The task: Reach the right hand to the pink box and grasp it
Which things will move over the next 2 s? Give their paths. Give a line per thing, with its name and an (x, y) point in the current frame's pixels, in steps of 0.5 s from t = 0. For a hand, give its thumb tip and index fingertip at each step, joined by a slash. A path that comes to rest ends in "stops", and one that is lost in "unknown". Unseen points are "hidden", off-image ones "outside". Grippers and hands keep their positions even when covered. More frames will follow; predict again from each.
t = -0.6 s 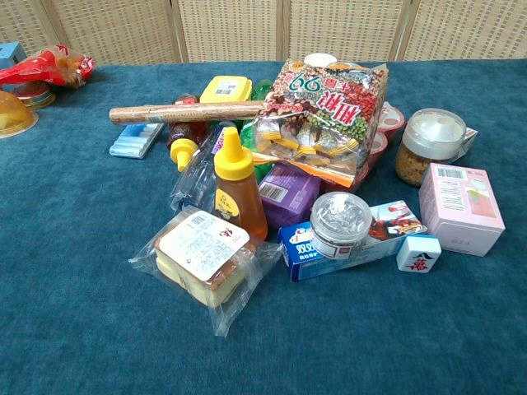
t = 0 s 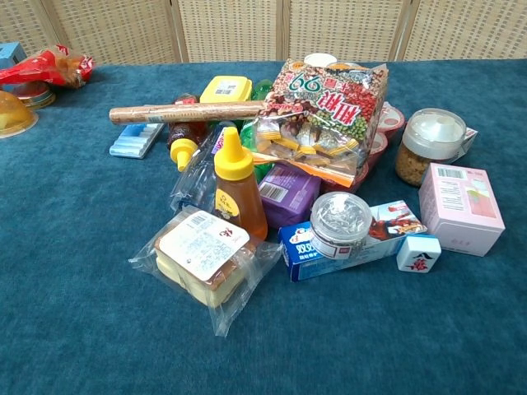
pink box: (460, 207) (460, 207) (459, 207) (469, 190) (496, 137)
clear-lidded jar of brown food: (429, 147) (425, 146) (420, 145) stops
right robot hand: outside (504, 244)/(479, 149) (462, 240)/(441, 154) (463, 216)/(450, 141) (495, 165)/(484, 84)

